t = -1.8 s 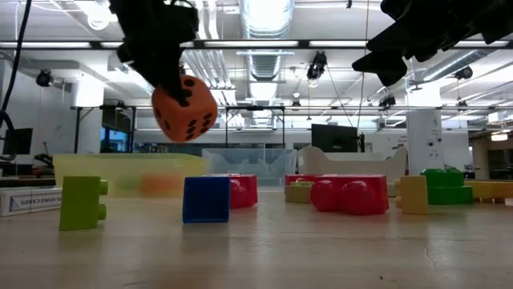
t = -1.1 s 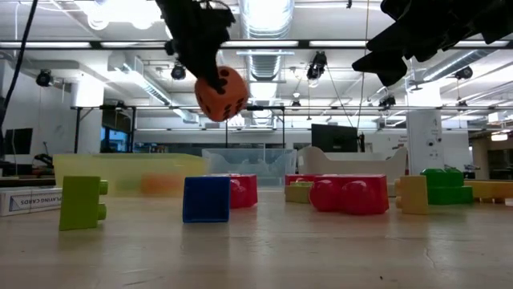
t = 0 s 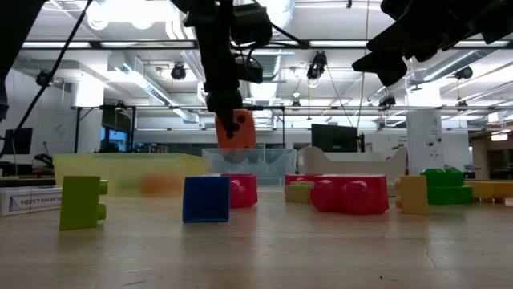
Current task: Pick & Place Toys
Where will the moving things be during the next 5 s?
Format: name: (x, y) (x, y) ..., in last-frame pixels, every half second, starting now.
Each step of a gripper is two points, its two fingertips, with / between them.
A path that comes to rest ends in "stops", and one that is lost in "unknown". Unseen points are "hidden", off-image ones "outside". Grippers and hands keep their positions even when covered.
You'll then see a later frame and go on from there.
large orange die: (236, 132) (233, 140) (230, 148) (226, 152) (222, 153) (224, 157) (226, 161) (227, 164) stops
robot's left gripper: (229, 119)/(230, 126) (225, 134)/(224, 138) (224, 134)/(223, 136) (218, 139)/(218, 139) (213, 139)/(214, 137) (218, 141)/(218, 140) (215, 150)/(215, 149) (219, 151)/(220, 149) stops

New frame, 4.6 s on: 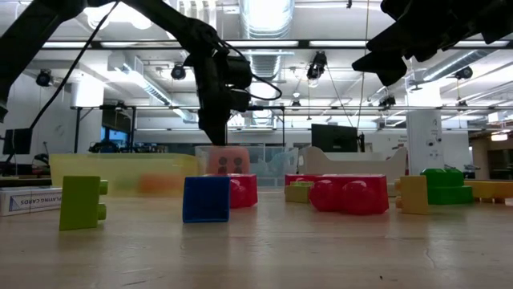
robot's left gripper: (220, 152)/(221, 151) (221, 153)/(222, 151) (221, 152)/(222, 151) (217, 153)/(221, 150) (218, 134)/(221, 130) (189, 105)/(187, 98) (147, 82)/(147, 75) (65, 123)/(74, 128) (31, 139)/(44, 152) (57, 156)/(92, 159) (48, 178)/(88, 182)

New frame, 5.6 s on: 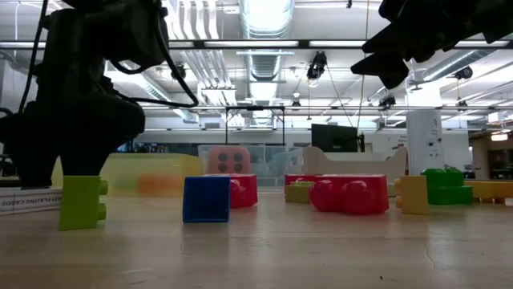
box of playing cards: (26, 200) (23, 200) (22, 200) (59, 161) (160, 74) (233, 8) hidden hidden hidden hidden hidden
robot's left gripper: (33, 204)/(73, 207) (25, 208)/(52, 213) (26, 207)/(54, 212) (59, 185)/(85, 180) (191, 74)/(212, 45) outside outside outside outside outside outside
robot's right gripper: (361, 51)/(352, 70) (361, 51)/(352, 71) (361, 51)/(352, 71) (352, 27)/(343, 48) (336, 23)/(332, 49) outside outside outside outside outside outside

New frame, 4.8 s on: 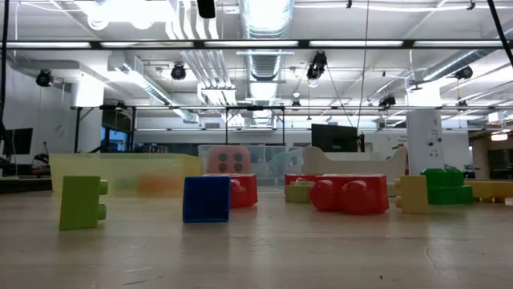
box of playing cards: hidden hidden hidden hidden hidden (325, 35) (331, 78) (336, 122) (334, 142) (330, 151) (327, 158)
robot's left gripper: outside outside outside outside (199, 22)/outside (183, 50)/(190, 17) (174, 62)/(180, 35) (167, 66)/(171, 42) (165, 70)/(168, 49) stops
robot's right gripper: outside outside outside outside outside (330, 18)/(332, 21) (337, 68)/(341, 71) (339, 113)/(343, 114) (332, 132)/(336, 134) (315, 134)/(319, 136) (317, 152)/(321, 154)

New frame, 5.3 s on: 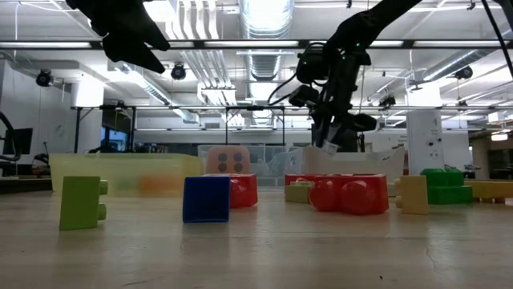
box of playing cards: (325, 161) (335, 158) (345, 155) (354, 153) (360, 157) (363, 164) (357, 167) (351, 170) (346, 172) stops
robot's right gripper: (320, 151)/(324, 152) (321, 150)/(325, 152) (346, 138)/(350, 138) (348, 144)/(350, 143) (353, 146)/(356, 145) (361, 155)/(364, 153) (351, 160)/(353, 158) (346, 159)/(349, 158) (338, 165)/(350, 159) (336, 168)/(348, 162) (336, 169)/(348, 163)

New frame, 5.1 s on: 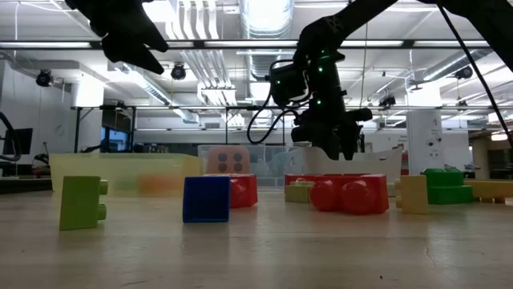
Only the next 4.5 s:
robot's right gripper: (336, 168)/(348, 163) (342, 158)/(342, 157) (355, 127)/(356, 127) (377, 118)/(387, 115) (375, 138)/(397, 132) (356, 158)/(386, 161) (362, 173)/(395, 174) (356, 180)/(388, 182) (353, 179)/(385, 182) (345, 166)/(373, 169)

